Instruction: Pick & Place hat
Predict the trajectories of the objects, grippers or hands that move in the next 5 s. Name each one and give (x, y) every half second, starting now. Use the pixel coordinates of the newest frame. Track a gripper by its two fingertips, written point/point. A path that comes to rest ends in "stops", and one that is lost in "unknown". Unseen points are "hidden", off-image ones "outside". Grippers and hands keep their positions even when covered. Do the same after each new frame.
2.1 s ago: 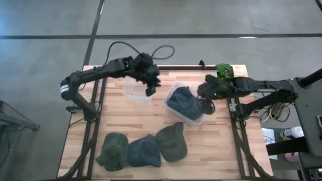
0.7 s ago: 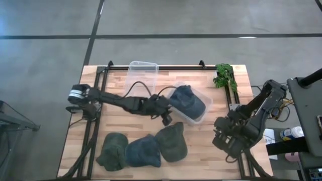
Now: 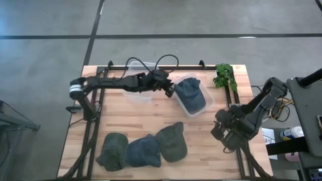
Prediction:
clear plastic bin: (192, 96) (192, 96) (180, 92) (172, 89) (168, 85) (168, 82) stops
blue baseball cap: (190, 95) (190, 95) (178, 92) (171, 88) (168, 85) (168, 82) (168, 79) stops
blue baseball cap: (143, 152) (143, 152) (143, 152) (143, 152) (143, 152) (143, 152) (143, 152) (143, 152) (143, 152) (148, 145) (150, 143)
dark green baseball cap: (172, 142) (172, 142) (172, 142) (172, 142) (172, 142) (172, 142) (172, 142) (172, 142) (172, 142) (177, 139) (179, 138)
robot's left gripper: (171, 81)/(173, 83) (153, 92)/(155, 95) (145, 94)/(147, 97) (146, 93)/(148, 96) (146, 94)/(148, 97) (138, 97)/(139, 101) (138, 103)/(139, 106) (154, 129)/(154, 133) (136, 150)/(136, 153) (146, 149)/(147, 152) (156, 137)/(156, 140)
robot's right gripper: (214, 121)/(219, 116) (219, 104)/(225, 103) (202, 102)/(207, 100) (188, 101)/(192, 98) (184, 93)/(189, 89) (177, 114)/(180, 109) (172, 105)/(175, 100) (188, 128)/(191, 123) (187, 145)/(190, 140) (186, 150)/(190, 146) (188, 150)/(192, 146)

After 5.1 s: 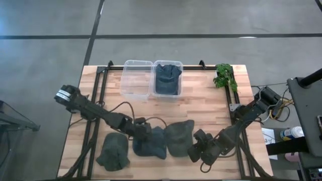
blue baseball cap: (150, 143) (155, 145) (176, 142) (187, 135) (185, 135) (182, 136) (180, 135) (179, 135) (182, 136) (185, 137) (180, 139)
dark green baseball cap: (179, 138) (181, 137) (199, 129) (209, 122) (210, 121) stops
robot's left gripper: (149, 138)/(149, 142) (150, 150)/(149, 153) (176, 150)/(175, 153) (188, 138)/(187, 142) (181, 129)/(180, 132) (179, 132)/(182, 134) (183, 134)/(182, 138) (172, 130)/(173, 134) (189, 132)/(191, 133) (181, 131)/(180, 135) (170, 136)/(171, 139)
robot's right gripper: (188, 150)/(192, 147) (189, 152)/(194, 148) (198, 155)/(202, 152) (200, 159)/(204, 155) (196, 159)/(200, 155) (195, 151)/(199, 148) (194, 163)/(197, 158) (194, 160)/(198, 156) (197, 165)/(201, 161) (192, 168)/(196, 165) (183, 160)/(187, 158)

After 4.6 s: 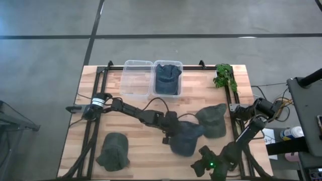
blue baseball cap: (185, 138) (179, 139) (175, 143) (175, 139) (177, 133) (182, 128) (179, 134) (172, 130) (168, 127) (169, 123) (170, 113)
robot's left gripper: (178, 130)/(177, 133) (171, 137)/(172, 140) (171, 145)/(172, 148) (175, 141)/(175, 145) (163, 125)/(163, 129) (148, 105)/(149, 109) (158, 105)/(160, 108) (170, 119)/(172, 122) (171, 112)/(173, 116) (159, 101)/(160, 105) (162, 106)/(163, 110)
robot's right gripper: (191, 167)/(195, 164) (181, 157)/(185, 156) (178, 149)/(182, 148) (183, 145)/(184, 144) (188, 140)/(188, 140) (195, 133)/(195, 133) (193, 139)/(193, 139) (184, 131)/(184, 131) (178, 129)/(178, 129) (180, 127)/(180, 127) (178, 121)/(178, 121)

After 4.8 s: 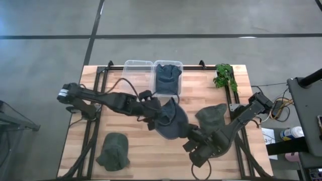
blue baseball cap: (171, 119) (170, 104) (171, 88) (175, 74) (168, 74) (166, 81) stops
robot's left gripper: (161, 108)/(162, 112) (155, 85)/(157, 89) (139, 74)/(142, 77) (140, 84)/(143, 87) (146, 86)/(148, 89) (153, 80)/(154, 83) (156, 81)/(158, 85) (161, 83)/(162, 86) (153, 77)/(155, 80) stops
robot's right gripper: (178, 122)/(178, 122) (179, 120)/(179, 120) (179, 100)/(179, 100) (179, 82)/(179, 82) (171, 80)/(172, 80) (166, 87)/(167, 87) (164, 89)/(167, 88) (175, 98)/(179, 92) (184, 85)/(184, 79) (180, 87)/(177, 83) (175, 88)/(175, 87)

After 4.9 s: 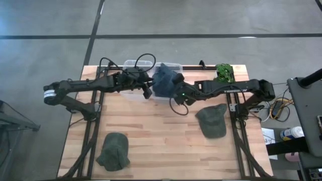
clear plastic bin: (168, 82) (171, 84) (174, 86) (177, 87) (178, 87) (178, 87) (179, 88) (179, 89) (180, 92) (182, 93) (182, 94)
blue baseball cap: (167, 81) (169, 84) (172, 86) (174, 87) (175, 87) (177, 88) (178, 88) (178, 89) (180, 91) (181, 93) (182, 94)
robot's left gripper: (153, 79)/(155, 82) (153, 79)/(155, 82) (160, 90)/(162, 93) (171, 98)/(173, 101) (173, 100)/(174, 104) (163, 80)/(164, 84) (160, 75)/(160, 78) (160, 83)/(161, 86) (164, 94)/(164, 97) stops
robot's right gripper: (177, 88)/(175, 86) (177, 85)/(177, 85) (179, 88)/(179, 88) (179, 95)/(179, 92) (182, 102)/(182, 96) (184, 109)/(184, 102) (182, 113)/(183, 106) (190, 102)/(194, 97) (192, 98)/(195, 93) (203, 93)/(204, 86) (199, 94)/(198, 88)

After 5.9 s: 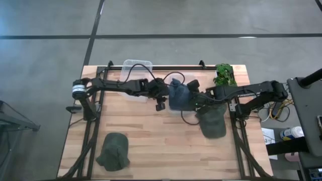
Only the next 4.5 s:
clear plastic bin: (182, 95) (186, 102) (190, 109) (190, 113) (191, 110) (191, 110) (192, 112) (187, 106) (181, 91) (179, 82)
blue baseball cap: hidden hidden (189, 110) (190, 114) (190, 112) (190, 112) (190, 114) (186, 109) (180, 92) (178, 84)
blue baseball cap: (182, 96) (185, 100) (189, 105) (190, 110) (190, 110) (190, 111) (190, 112) (185, 107) (179, 90) (178, 82)
robot's left gripper: (168, 96)/(168, 99) (170, 96)/(171, 99) (172, 101)/(172, 104) (173, 99)/(174, 102) (175, 98)/(176, 101) (175, 98)/(176, 101) (169, 100)/(170, 104) (168, 102)/(168, 106) (163, 86)/(165, 89) (158, 77)/(160, 80)
robot's right gripper: (190, 98)/(189, 95) (194, 95)/(194, 94) (187, 102)/(187, 101) (191, 116)/(189, 109) (190, 127)/(188, 118) (188, 137)/(186, 128) (209, 137)/(211, 128) (198, 120)/(202, 113) (196, 92)/(200, 86) (200, 84)/(205, 78)

